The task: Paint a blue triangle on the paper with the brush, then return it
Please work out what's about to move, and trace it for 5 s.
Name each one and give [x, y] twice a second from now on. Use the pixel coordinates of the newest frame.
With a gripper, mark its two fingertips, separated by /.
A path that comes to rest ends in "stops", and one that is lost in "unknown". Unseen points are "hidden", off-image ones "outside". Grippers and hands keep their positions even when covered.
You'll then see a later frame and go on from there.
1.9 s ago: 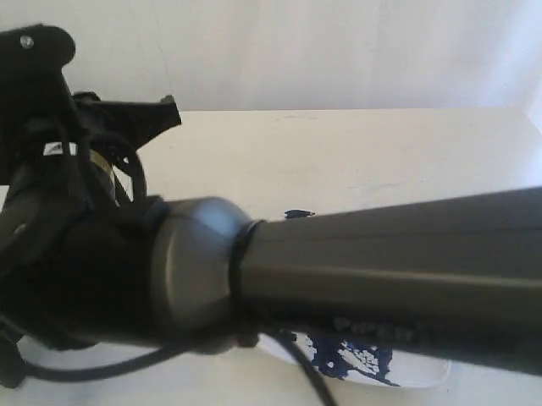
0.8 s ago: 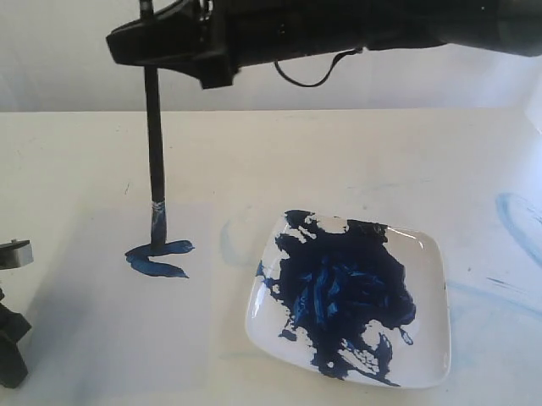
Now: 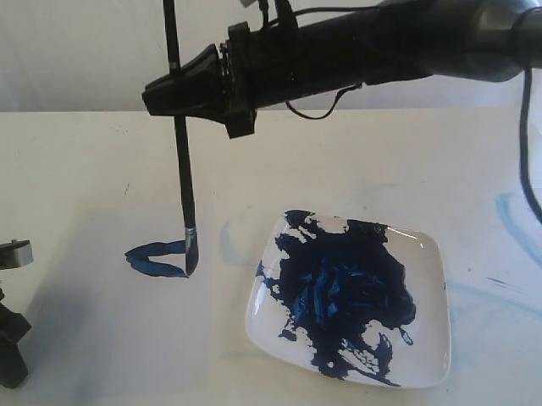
black paintbrush: [181, 135] [158, 167] [158, 166] [163, 167] [167, 176] [166, 174] [170, 161] [169, 148] [160, 130] [187, 112] [292, 116]
robot's right gripper: [148, 96]/[150, 90] [125, 143]/[127, 137] [125, 142]/[126, 135] [131, 145]/[132, 139] [132, 154]/[134, 148] [132, 146]/[134, 140] [140, 138]/[142, 132] [142, 118]/[146, 112] [124, 86]/[127, 80] [141, 68]/[145, 62] [273, 53]/[280, 49]

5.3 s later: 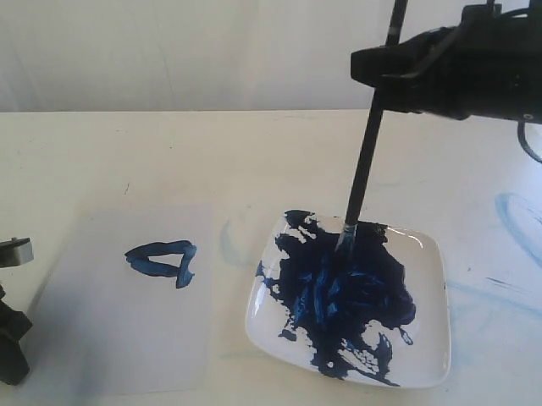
black paintbrush: [373, 125] [393, 129] [416, 137] [450, 171] [453, 228] [453, 251] [447, 250] [445, 242] [443, 249] [442, 256] [442, 260]
robot's left gripper: [37, 323]/[39, 324] [28, 283]/[31, 283] outside outside outside outside outside stops
robot's right gripper: [353, 67]/[360, 65] [362, 89]/[369, 89] [445, 30]/[454, 35] [526, 97]/[532, 105] outside [537, 228]/[540, 238] [496, 226]/[498, 234] [494, 227]/[496, 236] [496, 227]/[498, 236] [490, 243]/[492, 252] [492, 249]/[494, 257]

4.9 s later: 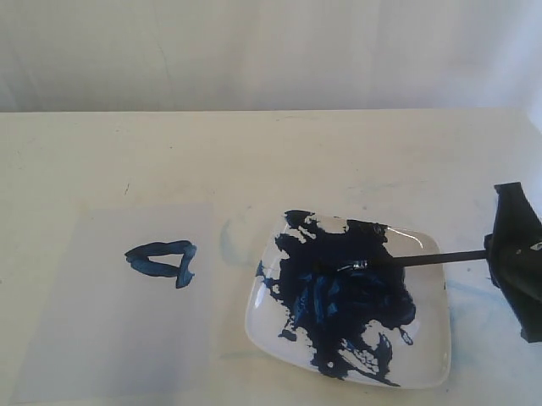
black paintbrush: [442, 258] [441, 270] [441, 281] [440, 286] stops
robot's right gripper: [491, 248]/[493, 256] [494, 252]/[496, 260] [499, 261]/[501, 270] [494, 279]/[496, 289] [489, 268]/[497, 299] [475, 252]/[496, 308] [465, 262]/[488, 286] [521, 187]/[521, 187] outside outside outside

